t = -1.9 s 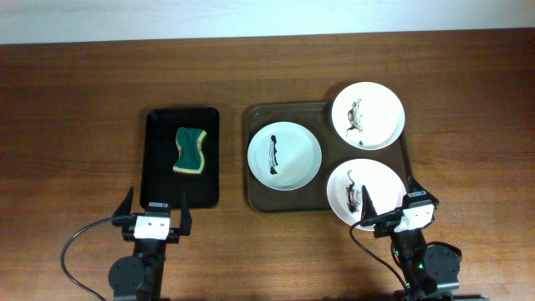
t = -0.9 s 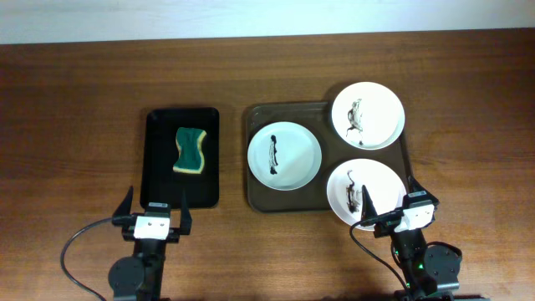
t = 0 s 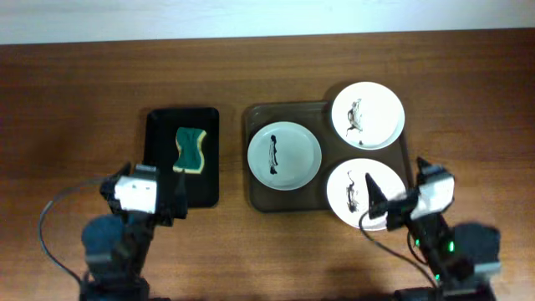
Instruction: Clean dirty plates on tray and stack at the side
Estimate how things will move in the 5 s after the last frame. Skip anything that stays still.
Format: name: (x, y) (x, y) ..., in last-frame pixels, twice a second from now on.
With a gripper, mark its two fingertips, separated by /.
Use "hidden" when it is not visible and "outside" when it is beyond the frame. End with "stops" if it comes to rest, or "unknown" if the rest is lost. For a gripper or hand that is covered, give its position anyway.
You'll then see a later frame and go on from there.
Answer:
green and yellow sponge: (190, 150) (190, 150) (190, 150) (190, 151) (190, 152) (212, 151) (249, 148) (286, 145) (277, 140) (267, 135) (281, 135)
pale blue plate: (284, 156) (284, 156) (284, 156) (284, 154) (283, 150) (283, 147) (284, 144) (284, 141) (284, 142) (284, 142) (289, 137)
robot's left gripper: (132, 165)/(181, 172) (150, 105)/(191, 110) (160, 121)/(193, 115) (170, 128)/(196, 124) (177, 147)/(199, 148) (189, 140)/(189, 140) (266, 133)/(266, 133) (289, 142)/(289, 142) (282, 141)/(282, 141) (261, 130)/(261, 130) (280, 128)/(280, 128)
robot's right gripper: (368, 173)/(415, 158) (336, 113)/(372, 106) (313, 142)/(326, 143) (316, 150)/(317, 150) stops

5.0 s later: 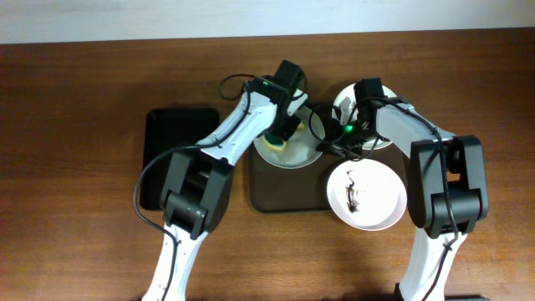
green and yellow sponge: (281, 135) (250, 101) (227, 81) (221, 83) (221, 85) (223, 86) (226, 85) (226, 85) (225, 85) (239, 99) (267, 126)
pale blue plate: (289, 137) (294, 136) (301, 129) (312, 120) (319, 120) (448, 150) (466, 162) stops
pinkish white plate: (366, 194) (366, 194) (366, 194) (366, 194) (366, 194) (366, 194) (366, 194) (340, 179) (308, 160) (296, 151) (297, 151)
robot's left gripper: (280, 128)/(280, 128) (297, 111)/(297, 111) (224, 80)/(224, 80) (221, 82)/(221, 82) (221, 83)/(221, 83) (221, 84)/(221, 84) (227, 84)/(227, 84) (225, 84)/(225, 84) (224, 83)/(224, 83) (238, 87)/(238, 87) (276, 118)/(276, 118)
robot's right gripper: (319, 150)/(319, 150) (318, 151)/(318, 151) (340, 131)/(340, 131) (339, 109)/(339, 109) (334, 126)/(334, 126) (515, 177)/(515, 177) (473, 187)/(481, 200) (401, 191)/(418, 200) (365, 184)/(365, 184) (330, 152)/(341, 155) (331, 153)/(332, 153)

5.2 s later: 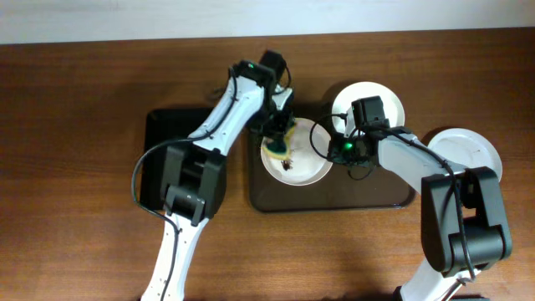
green and yellow sponge: (280, 141) (296, 160) (295, 161) (288, 154) (289, 147) (266, 122) (232, 86) stops
pinkish white plate: (297, 151) (299, 151) (295, 151) (293, 151) (293, 147) (295, 147) (306, 142) (322, 133) (379, 153) (469, 166) (465, 162)
robot's left gripper: (282, 136)/(282, 136) (314, 168)/(314, 168) (289, 147)/(289, 147) (283, 138)/(283, 138) (289, 137)/(289, 137) (284, 122)/(284, 122) (232, 81)/(232, 81) stops
robot's right gripper: (331, 153)/(331, 153) (333, 153)/(333, 153) (329, 152)/(330, 152) (328, 151)/(328, 151) (328, 151)/(328, 151) (328, 152)/(328, 152) (341, 147)/(342, 147) (351, 135)/(351, 135) (423, 145)/(423, 145) (482, 182)/(493, 202) (388, 137)/(404, 144)

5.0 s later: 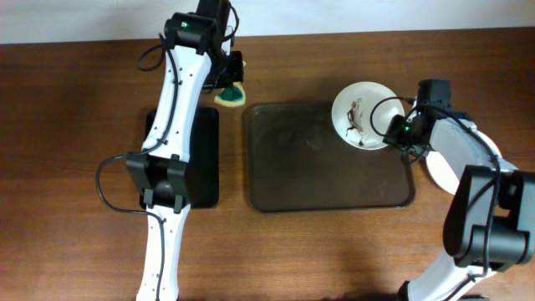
green and yellow sponge: (232, 89) (231, 89) (239, 96) (254, 109) (269, 121) (282, 152) (294, 152) (288, 132) (301, 131) (289, 127) (245, 99)
cream white plate: (368, 115) (331, 153) (305, 165) (301, 156) (297, 146) (296, 150) (298, 138) (299, 133) (298, 138) (302, 139) (320, 132)
robot's left gripper: (231, 83)/(231, 83) (231, 84)/(231, 84) (233, 82)/(233, 82) (238, 84)/(238, 84) (273, 115)/(273, 115) (289, 149)/(289, 149) (291, 143)/(291, 143) (299, 128)/(299, 128) (295, 123)/(295, 123) (284, 112)/(284, 112) (234, 84)/(234, 84)
robot's right gripper: (388, 135)/(405, 143) (360, 162)/(362, 162) (319, 144)/(334, 136) (324, 148)/(324, 148) (330, 150)/(330, 150) (329, 150)/(329, 150) (328, 147)/(328, 148) (331, 149)/(331, 149) (329, 147)/(329, 147) (329, 148)/(329, 148) (360, 149)/(360, 149)

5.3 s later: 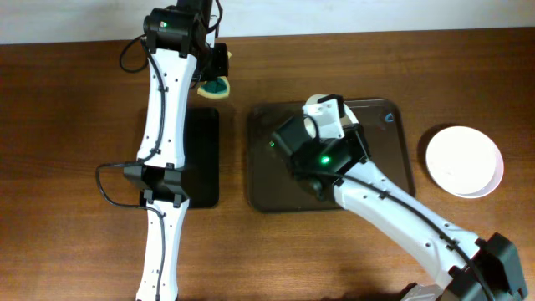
green and yellow sponge: (215, 81) (215, 81) (212, 91) (203, 116) (195, 141) (190, 156) stops
cream white plate: (331, 128) (361, 122) (391, 124) (419, 138) (448, 152) (465, 161) stops
robot's left gripper: (216, 74)/(216, 74) (215, 74)/(215, 74) (215, 74)/(215, 74) (209, 62)/(209, 62) (194, 152)/(194, 152) (146, 101)/(190, 92) (147, 101)/(190, 92) (148, 102)/(191, 93) (148, 102)/(191, 93) (125, 113)/(176, 117) (133, 189)/(180, 192)
robot's right gripper: (361, 128)/(362, 128) (345, 136)/(345, 136) (495, 165)/(496, 165) (481, 156)/(503, 191) (431, 121)/(466, 142) (440, 113)/(479, 133) (444, 139)/(500, 151) (361, 182)/(405, 169) (359, 189)/(402, 177) stops

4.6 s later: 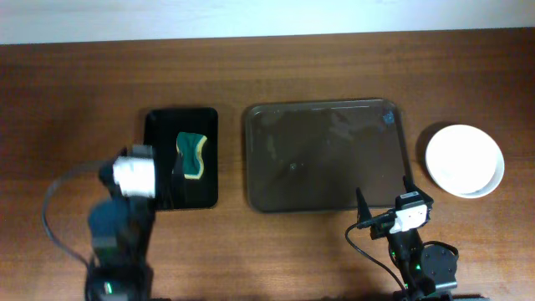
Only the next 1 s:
robot's left gripper: (128, 146)/(177, 149) (133, 189)/(180, 192) (133, 189)/(180, 192)

